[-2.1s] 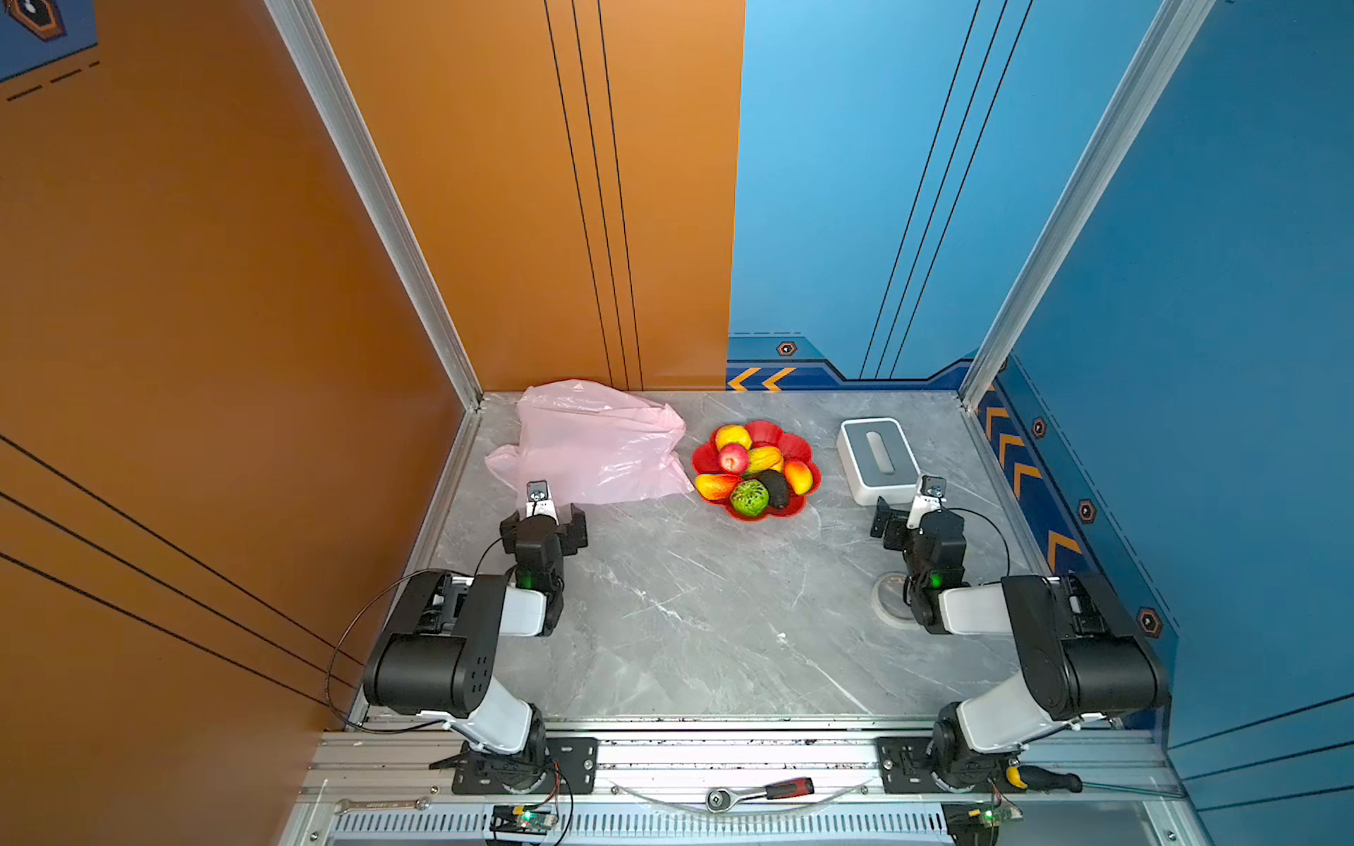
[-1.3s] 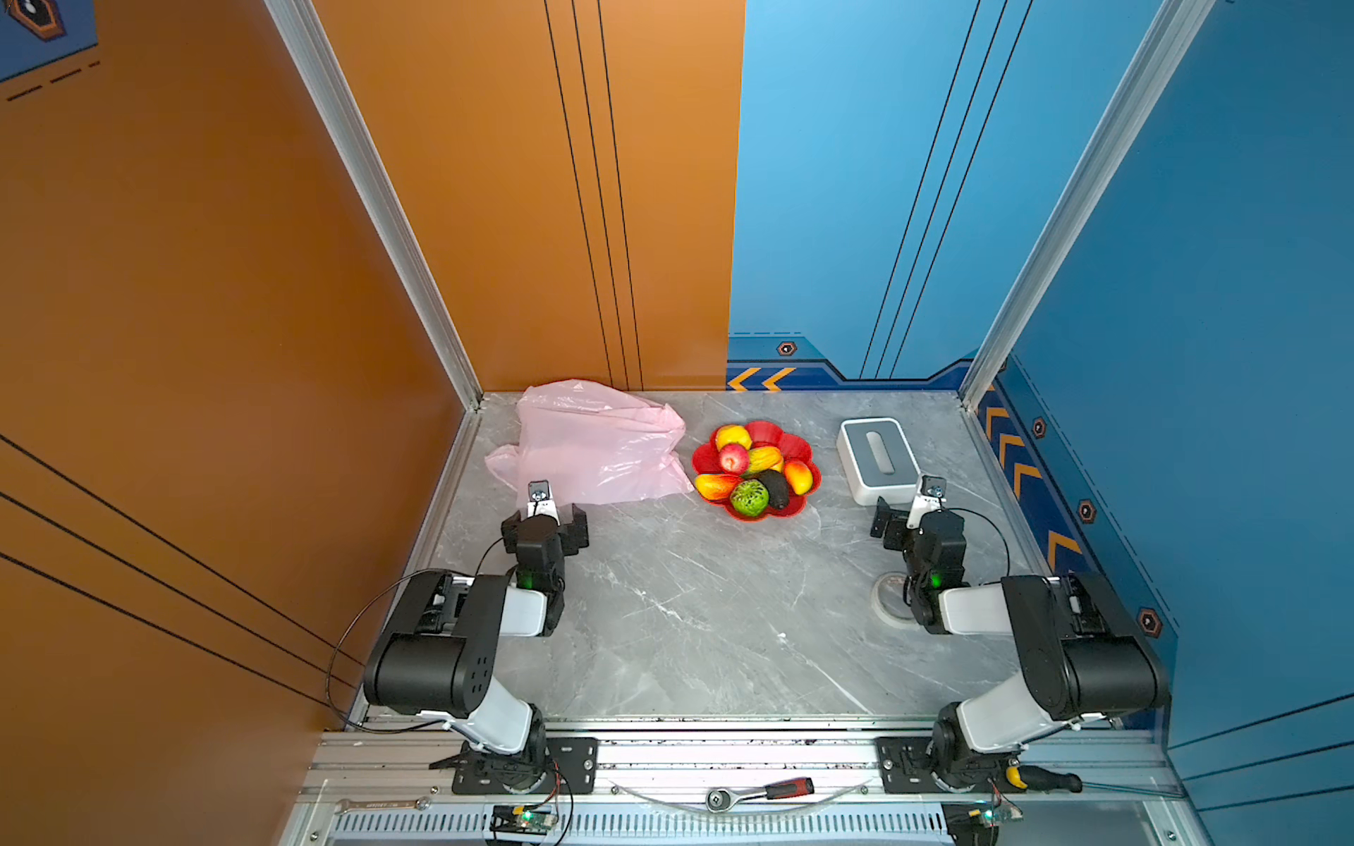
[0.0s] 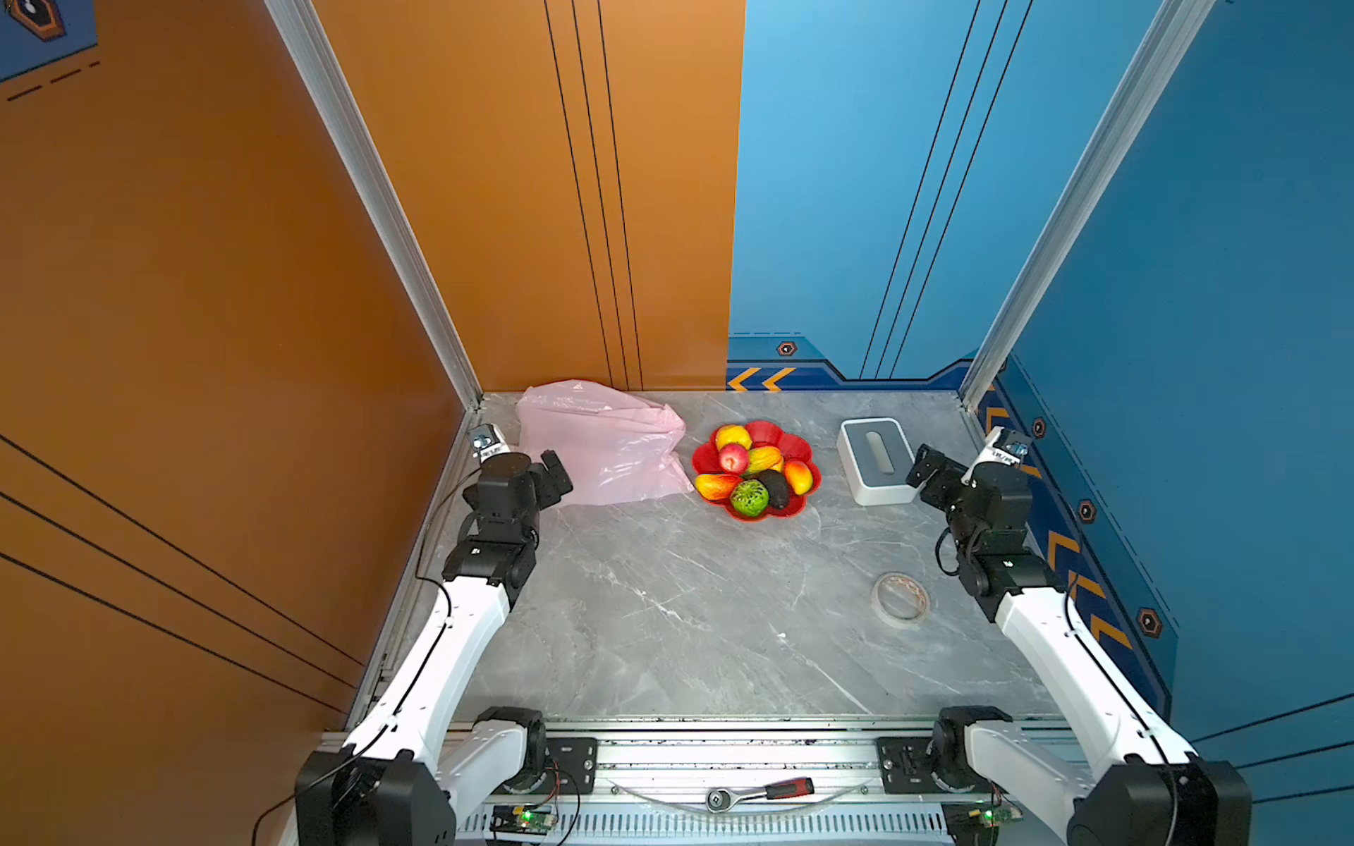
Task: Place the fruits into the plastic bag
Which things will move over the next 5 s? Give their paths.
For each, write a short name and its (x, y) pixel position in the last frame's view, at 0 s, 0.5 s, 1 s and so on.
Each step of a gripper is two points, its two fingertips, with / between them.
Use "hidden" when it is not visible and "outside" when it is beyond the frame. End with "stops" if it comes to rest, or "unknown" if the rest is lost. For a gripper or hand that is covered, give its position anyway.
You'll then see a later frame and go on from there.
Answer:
pink plastic bag: (592, 446) (592, 446) (592, 446) (594, 446) (596, 446) (591, 454) (577, 474) (571, 501) (607, 533) (645, 565) (663, 556)
robot's left gripper: (495, 477)/(550, 454) (525, 522)/(562, 485) (547, 540)/(561, 494) (549, 532)/(552, 486) (551, 507)/(550, 469) (549, 478)/(549, 476) (546, 423)/(546, 422) (612, 449)/(613, 449) (679, 561)/(680, 562) (648, 570)/(650, 571) (643, 570)/(645, 571)
robot's right gripper: (924, 450)/(975, 475) (859, 479)/(901, 498) (832, 493)/(872, 509) (822, 498)/(860, 516) (814, 496)/(853, 513) (800, 480)/(839, 495) (786, 487)/(827, 498) (793, 486)/(835, 497) (794, 489)/(836, 499) (765, 521)/(808, 517) (706, 567)/(744, 541)

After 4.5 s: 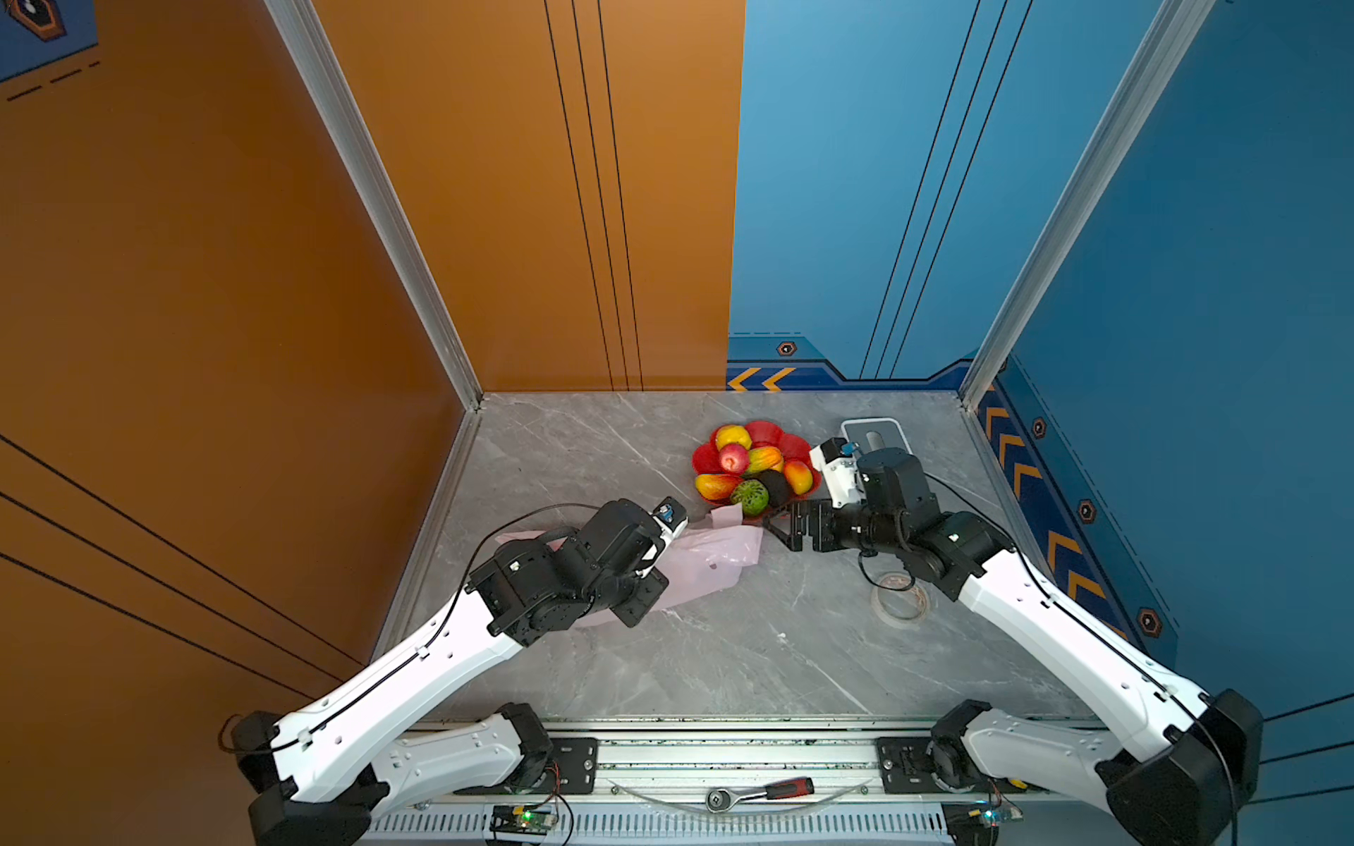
pink plastic bag: (645, 565) (663, 556) (680, 548) (693, 544) (688, 557) (682, 571) (680, 572) (678, 570) (676, 571) (672, 579) (666, 586)
robot's left gripper: (648, 570)/(650, 571) (643, 570)/(645, 571) (642, 571)/(644, 572) (605, 549)/(658, 586) (595, 501)/(657, 536) (655, 464)/(718, 500) (691, 480)/(701, 485) (688, 485)/(691, 486) (691, 493)/(693, 493) (696, 509)/(697, 510) (691, 514)/(692, 515)
robot's right gripper: (765, 521)/(808, 517) (706, 567)/(744, 541) (726, 545)/(726, 545) (756, 461)/(757, 461) (712, 458)/(713, 458) (695, 461)/(696, 460) (685, 465)/(686, 465) (688, 474)/(718, 459) (813, 449)/(851, 457) (740, 480)/(786, 476) (731, 495)/(764, 486)

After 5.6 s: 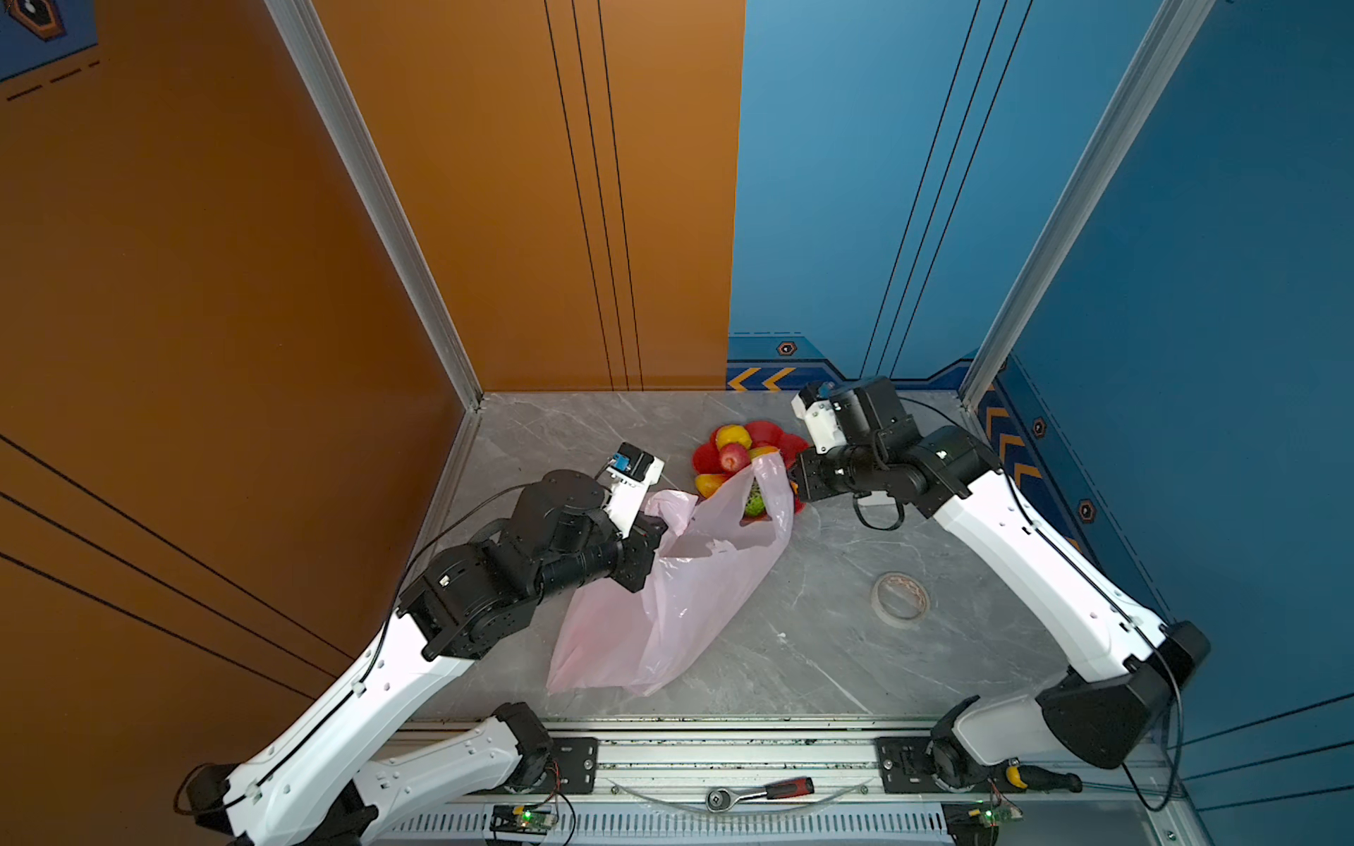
pink plastic bag: (664, 590) (630, 605) (640, 587) (715, 542) (735, 544) (702, 556) (685, 556) (678, 548) (670, 536) stops
robot's left gripper: (665, 523)/(667, 524) (663, 557)/(664, 558) (667, 547)/(668, 548) (790, 459)/(791, 461) (751, 567)/(752, 569) (739, 566)/(740, 568) (732, 563)/(733, 565) (704, 561)/(706, 563) (618, 557)/(676, 577) (579, 544)/(641, 553) (594, 538)/(614, 540)
robot's right gripper: (790, 474)/(791, 474) (795, 547)/(826, 538) (715, 506)/(761, 482) (864, 433)/(915, 448) (843, 474)/(889, 490) (801, 540)/(852, 545) (767, 544)/(813, 550) (788, 535)/(789, 535) (753, 526)/(754, 526) (742, 528)/(743, 528) (737, 528)/(738, 528)

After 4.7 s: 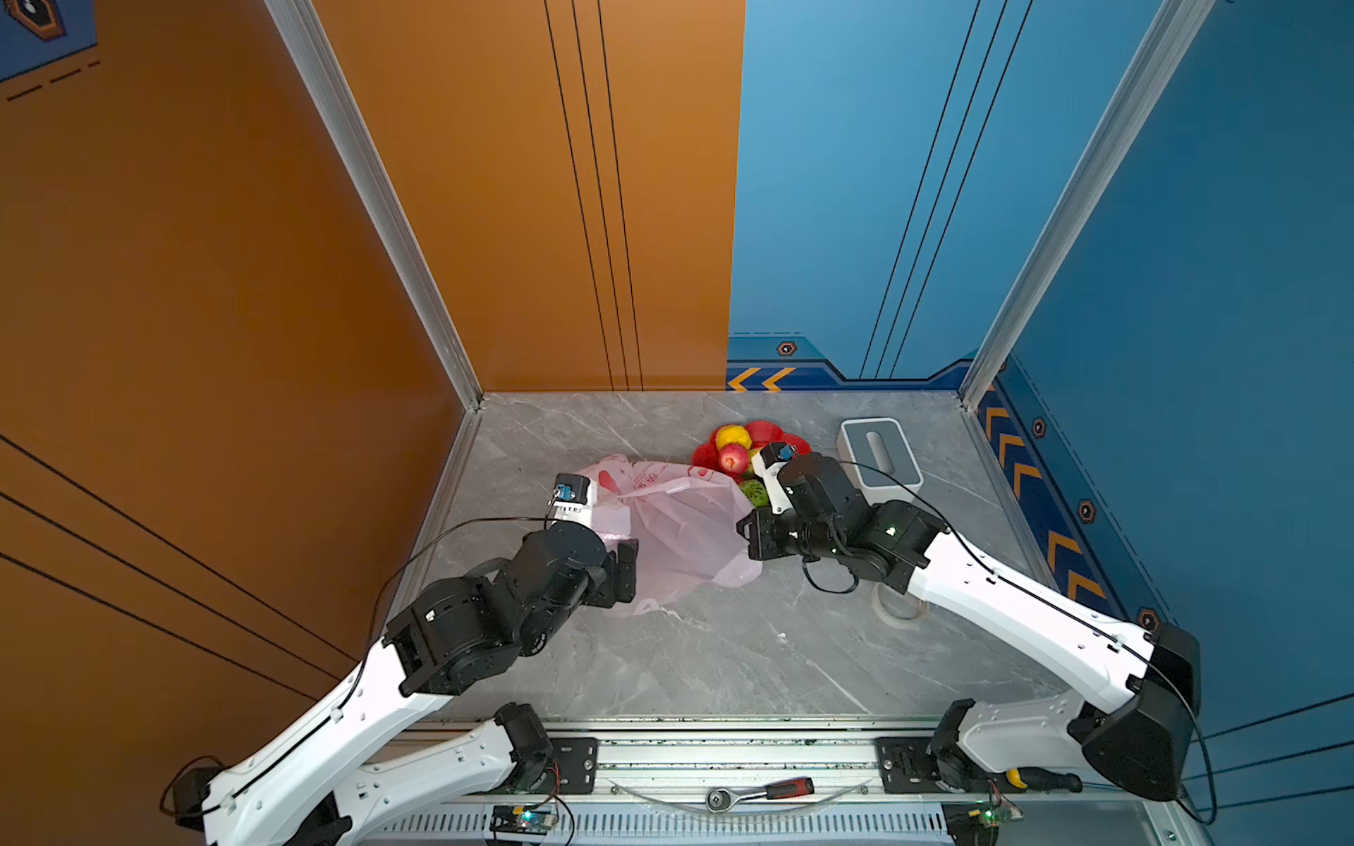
pink plastic bag: (666, 531) (664, 531) (639, 472) (633, 450) (645, 465) (624, 486) (630, 493) (629, 471) (603, 398) (598, 437) (592, 476)
robot's left gripper: (574, 537)/(636, 545) (589, 536)/(591, 537) (554, 461)/(557, 460) (633, 347)/(636, 349) (551, 548)/(553, 548) (564, 530)/(566, 530) (562, 518)/(564, 518) (575, 493)/(577, 492) (577, 354)/(580, 355) (555, 554)/(558, 554) (571, 532)/(573, 531)
robot's right gripper: (739, 528)/(740, 527) (737, 518)/(738, 518) (705, 398)/(706, 398) (694, 286)/(695, 285) (732, 517)/(733, 517) (707, 430)/(708, 430) (724, 438)/(725, 438) (704, 406)/(705, 406) (693, 304)/(695, 303) (689, 478)/(690, 478) (682, 451)/(683, 450)

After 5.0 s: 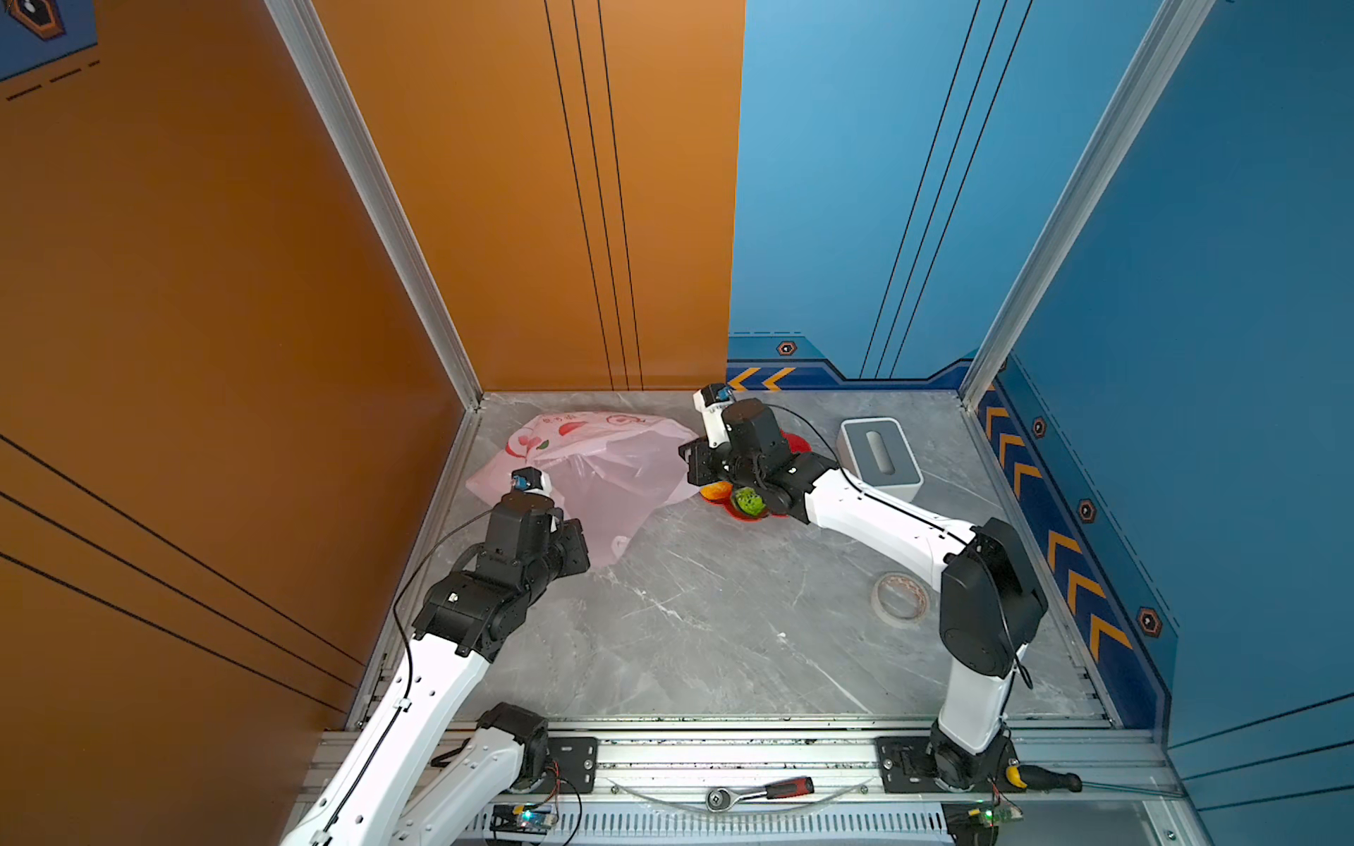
red apple: hidden (734, 457) (734, 457) (734, 457) (734, 457) (734, 457) (734, 457) (734, 457) (738, 457) (754, 453) (778, 436)
robot's left gripper: (571, 532)/(573, 531) (595, 543)/(596, 543) (631, 540)/(633, 540) stops
robot's right gripper: (682, 451)/(683, 450) (685, 427)/(686, 426) (707, 411)/(748, 413) (794, 438)/(838, 449) (765, 454)/(806, 473) (731, 439)/(768, 459) (725, 451)/(761, 471) (721, 447)/(754, 466) (724, 451)/(746, 463) (737, 456)/(759, 467) (773, 426)/(793, 441)

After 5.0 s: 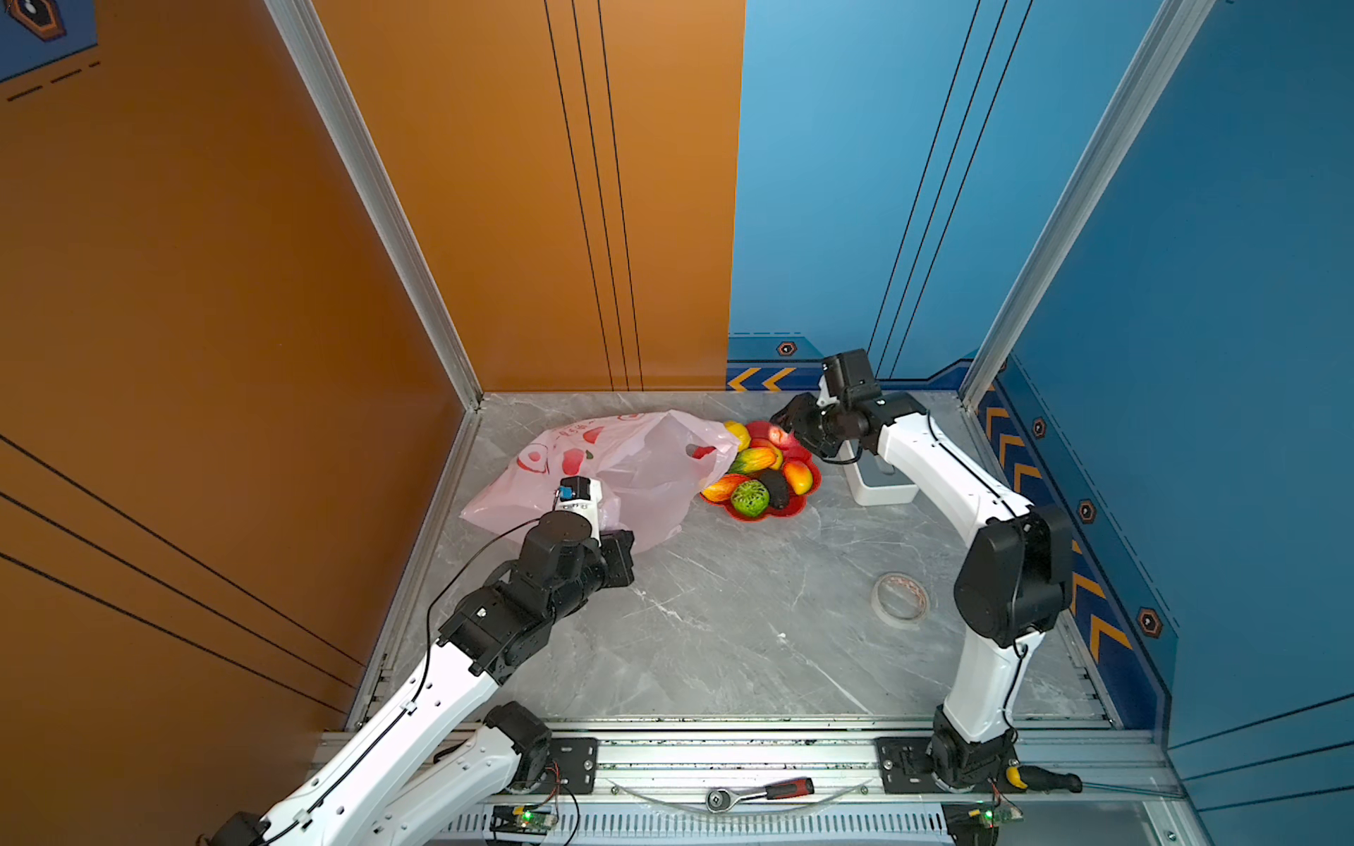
red apple: (781, 434) (736, 425) (681, 480) (647, 490) (641, 501) hidden hidden hidden hidden hidden hidden
robot's right gripper: (775, 422)/(795, 438) (726, 412)/(743, 426) (669, 469)/(689, 479) (627, 487)/(648, 495) (623, 490)/(647, 501) (614, 485)/(643, 499) (641, 449)/(672, 460) (758, 453)/(796, 464) (737, 504)/(781, 498) (727, 495)/(770, 488) (734, 499)/(770, 493)

